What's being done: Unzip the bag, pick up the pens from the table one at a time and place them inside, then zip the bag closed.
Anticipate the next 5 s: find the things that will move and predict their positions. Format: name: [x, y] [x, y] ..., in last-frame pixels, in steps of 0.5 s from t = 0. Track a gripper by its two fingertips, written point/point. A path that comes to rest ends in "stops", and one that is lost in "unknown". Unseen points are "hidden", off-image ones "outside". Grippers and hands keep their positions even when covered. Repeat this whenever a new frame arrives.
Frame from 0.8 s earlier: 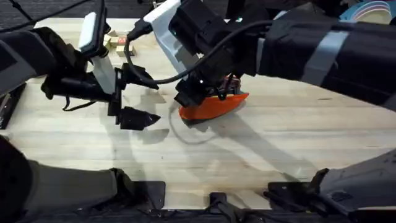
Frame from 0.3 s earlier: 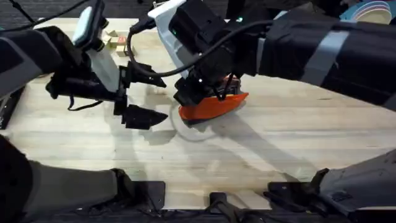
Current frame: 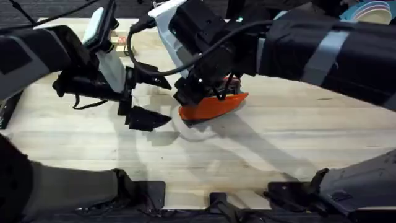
robot's left gripper: [171, 87]/[172, 115] [176, 97]/[178, 124] [182, 93]/[186, 119] [188, 99]/[191, 114] [190, 105]/[190, 105] stops
robot's right gripper: [183, 96]/[183, 96] [183, 96]/[183, 96] [183, 96]/[183, 96] [183, 96]/[183, 96] [186, 94]/[186, 94] [209, 84]/[209, 84] [228, 73]/[228, 73] [241, 68]/[241, 68] [246, 72]/[247, 72] [266, 76]/[266, 76] [266, 63]/[285, 63]

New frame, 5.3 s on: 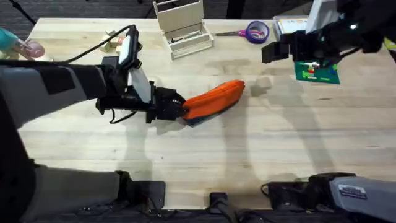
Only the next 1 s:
robot's left gripper: [190, 107]/[190, 107] [188, 96]/[192, 119] [184, 94]/[189, 117]

